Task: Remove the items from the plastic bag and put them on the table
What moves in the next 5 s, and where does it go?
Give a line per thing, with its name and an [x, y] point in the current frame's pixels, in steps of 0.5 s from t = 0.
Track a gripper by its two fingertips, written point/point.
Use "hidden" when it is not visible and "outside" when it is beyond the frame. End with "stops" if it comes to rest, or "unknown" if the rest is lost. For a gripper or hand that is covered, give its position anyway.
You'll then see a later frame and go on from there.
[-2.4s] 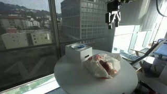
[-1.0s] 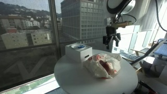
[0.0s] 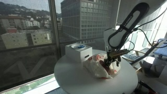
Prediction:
red plush radish with green leaves: [105, 66] [105, 66] [105, 67] [105, 64] [102, 51] [89, 51] [87, 60] [88, 70] [89, 79] stops
gripper: [117, 66]/[109, 69] [111, 66]/[104, 69] [108, 68]/[104, 69] [106, 66]/[105, 66] [106, 49]/[105, 49] [92, 45]/[90, 46] [84, 63]/[82, 64] [89, 61]/[83, 63] [103, 55]/[95, 57] [110, 61]/[103, 63] [112, 65]/[105, 68]

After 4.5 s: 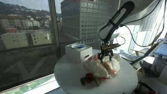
small yellow toy: hidden hidden hidden hidden hidden [107, 61] [97, 61] [87, 63] [84, 74] [82, 78] [81, 78]
gripper: [110, 61]/[102, 63] [112, 65]/[104, 68] [112, 67]/[104, 69] [109, 67]/[104, 69] [107, 68]/[106, 69] [108, 61]/[107, 62] [99, 50]/[98, 51] [88, 62]/[87, 63] [85, 76]/[84, 77] [85, 75]/[83, 77] [94, 59]/[88, 63]

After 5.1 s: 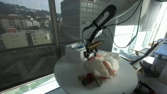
gripper: [95, 57]/[89, 60] [108, 53]/[100, 56] [112, 64]/[104, 67] [109, 66]/[102, 68] [109, 66]/[103, 68] [108, 68]/[106, 69] [109, 65]/[108, 65] [112, 50]/[111, 51] [109, 55]/[108, 55] [110, 66]/[107, 67] [112, 67]/[105, 69]

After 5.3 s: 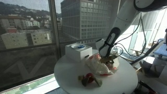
pink cloth: [109, 66] [109, 66] [109, 65] [110, 63] [111, 56] [101, 48] [93, 48] [82, 55] [71, 61] [72, 67] [72, 69]
gripper: [112, 67]/[105, 69] [109, 66]/[105, 68] [109, 67]/[109, 67] [112, 58]/[111, 58] [112, 45]/[112, 45] [102, 32]/[101, 33] [88, 29]/[88, 29] [77, 28]/[76, 29] [75, 48]/[75, 48] [79, 62]/[77, 62] [79, 55]/[73, 56]

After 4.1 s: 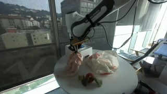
pink cloth: [73, 65] [72, 67] [72, 70] [71, 72] stops
gripper: [76, 53]/[76, 53] [78, 62]/[75, 63] [84, 50]/[77, 51] [98, 40]/[91, 41] [105, 46]/[98, 48] [106, 47]/[99, 49] [106, 51]/[98, 51] [107, 55]/[99, 54] [108, 61]/[101, 60] [108, 63]/[101, 62] [107, 66]/[101, 65]

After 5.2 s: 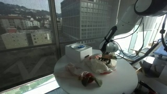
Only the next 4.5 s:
white cloth: [106, 65] [107, 64] [107, 63] [108, 59] [100, 48] [88, 43] [82, 58] [80, 72] stops
gripper: [106, 66]/[100, 66] [103, 66]/[102, 66] [105, 62]/[104, 62] [110, 53]/[109, 53] [101, 37]/[100, 37] [90, 31]/[89, 31] [83, 46]/[82, 47] [80, 67]/[79, 68] [84, 67]/[81, 69] [93, 50]/[87, 52]

